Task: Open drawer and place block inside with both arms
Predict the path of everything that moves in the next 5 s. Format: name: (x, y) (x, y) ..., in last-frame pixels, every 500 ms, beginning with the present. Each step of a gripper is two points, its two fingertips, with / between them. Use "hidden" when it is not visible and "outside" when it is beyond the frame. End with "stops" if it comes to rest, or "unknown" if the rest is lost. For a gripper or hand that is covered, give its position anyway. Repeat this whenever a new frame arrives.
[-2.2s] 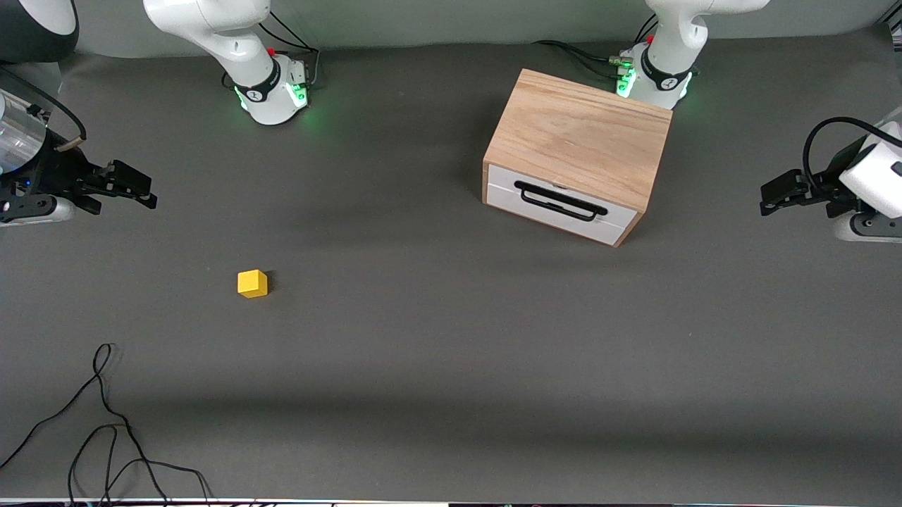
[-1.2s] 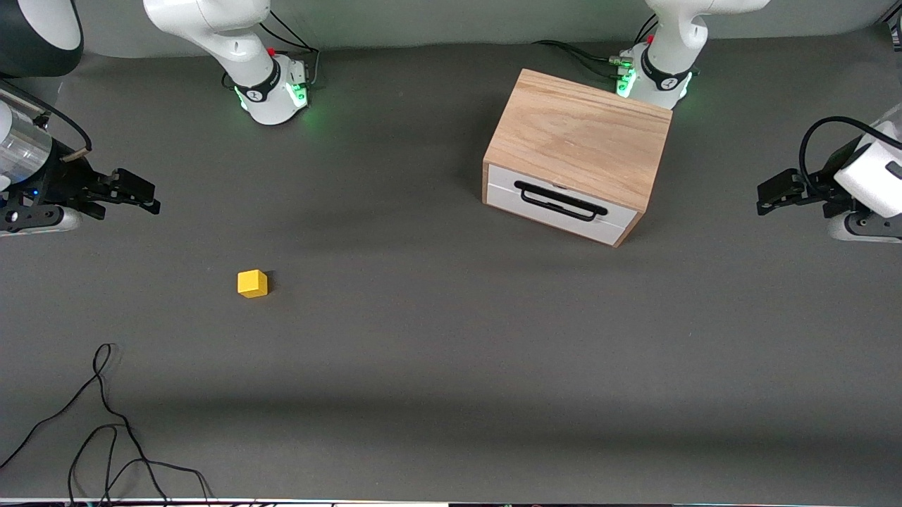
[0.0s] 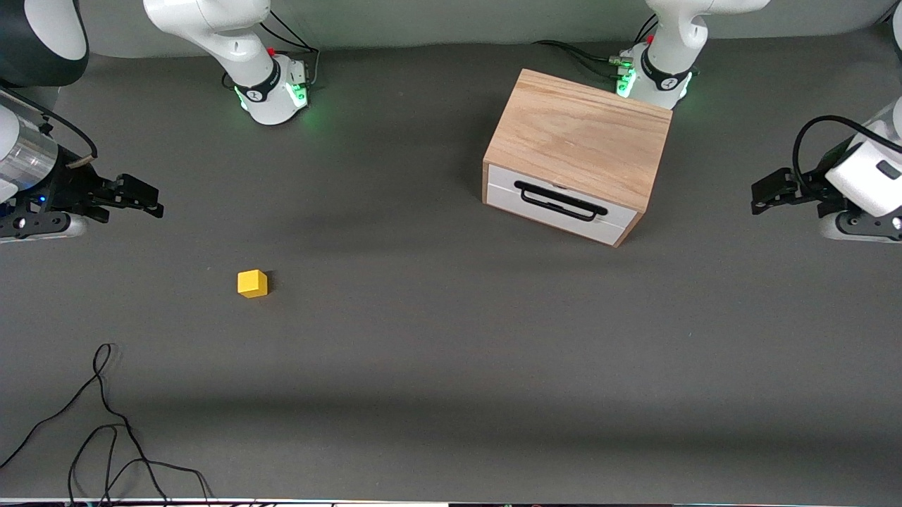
robot's left gripper: (756, 209)/(818, 212) (671, 200)/(730, 198) (593, 214)/(632, 182) (568, 226)/(580, 178) (566, 214)/(578, 167) (564, 215)/(578, 170) (550, 242)/(563, 200) (550, 247)/(563, 207) stops

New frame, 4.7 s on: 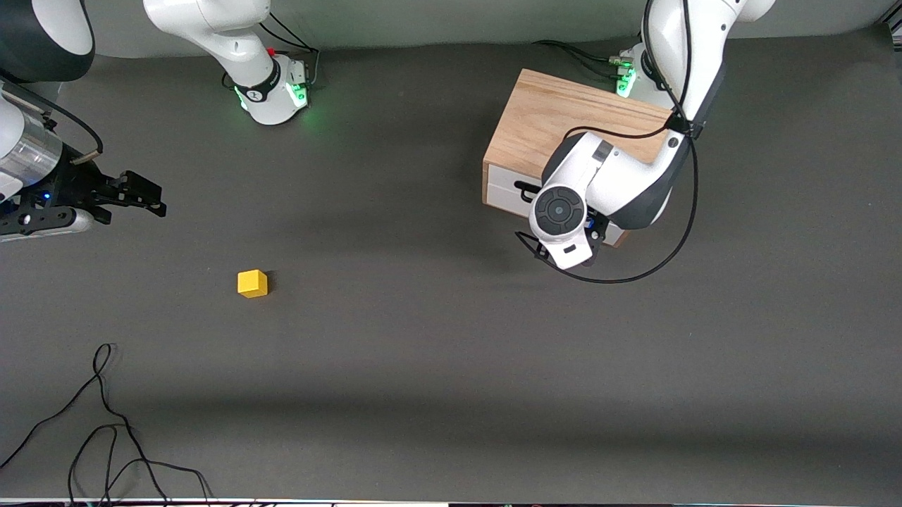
white-fronted wooden drawer: (569, 173) (569, 175) (566, 183) (562, 191) (558, 200) (554, 212) (550, 221) (545, 231) stops
robot's left gripper: (545, 244)/(558, 207) (545, 247)/(558, 210) (541, 261)/(554, 223) (537, 270)/(550, 232) (531, 282)/(545, 244) (526, 298)/(539, 261) (522, 310)/(535, 272) (516, 321)/(529, 283) (516, 323)/(529, 285) (545, 342)/(558, 298) (631, 303)/(660, 261)
robot's right gripper: (112, 219)/(162, 212) (108, 218)/(159, 212) (108, 218)/(158, 212) (108, 218)/(159, 212) (108, 222)/(158, 216) (110, 222)/(160, 215) (112, 221)/(162, 214) (112, 219)/(162, 213) (112, 220)/(162, 213) (118, 225)/(167, 218) (158, 255)/(203, 250)

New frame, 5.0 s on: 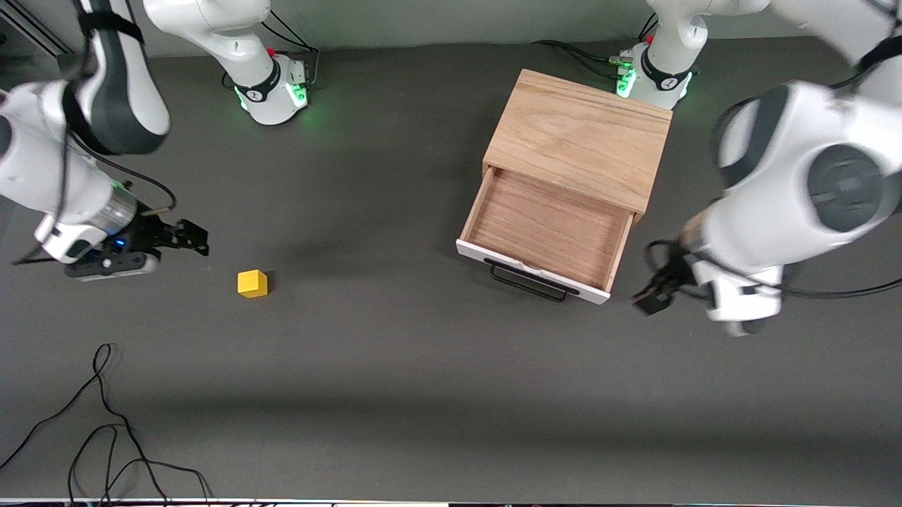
yellow block: (252, 283) (252, 283) (252, 284) (252, 284) (253, 282) (298, 256) (407, 222) hidden hidden (524, 224) (524, 225)
robot's left gripper: (641, 297)/(673, 256) (725, 249)/(772, 222) (748, 223)/(804, 211) (747, 221)/(806, 217) (749, 219)/(809, 219) (754, 217)/(815, 220) stops
robot's right gripper: (163, 259)/(207, 253) (213, 286)/(251, 279) (232, 288)/(268, 281) (242, 288)/(262, 284) (236, 291)/(258, 287) (264, 250)/(291, 250) (379, 201)/(407, 205) (481, 221)/(507, 223) (505, 222)/(529, 225) (512, 226)/(535, 229) (512, 226)/(535, 229)

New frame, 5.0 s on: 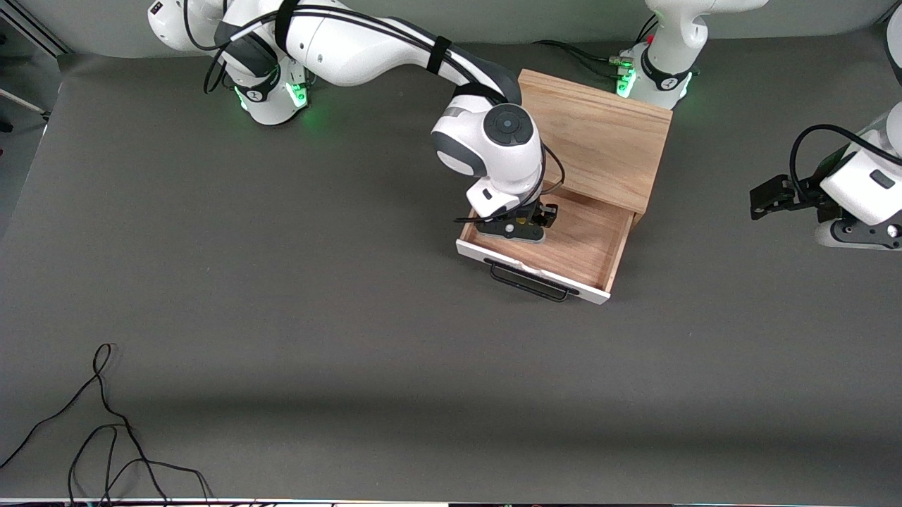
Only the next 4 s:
robot's right gripper: (512, 226)/(535, 229) (506, 223)/(545, 228) (507, 222)/(549, 227) (436, 229)/(484, 241) (271, 250)/(321, 257) (135, 240)/(182, 248) (107, 231)/(154, 235) (104, 230)/(153, 232) unknown

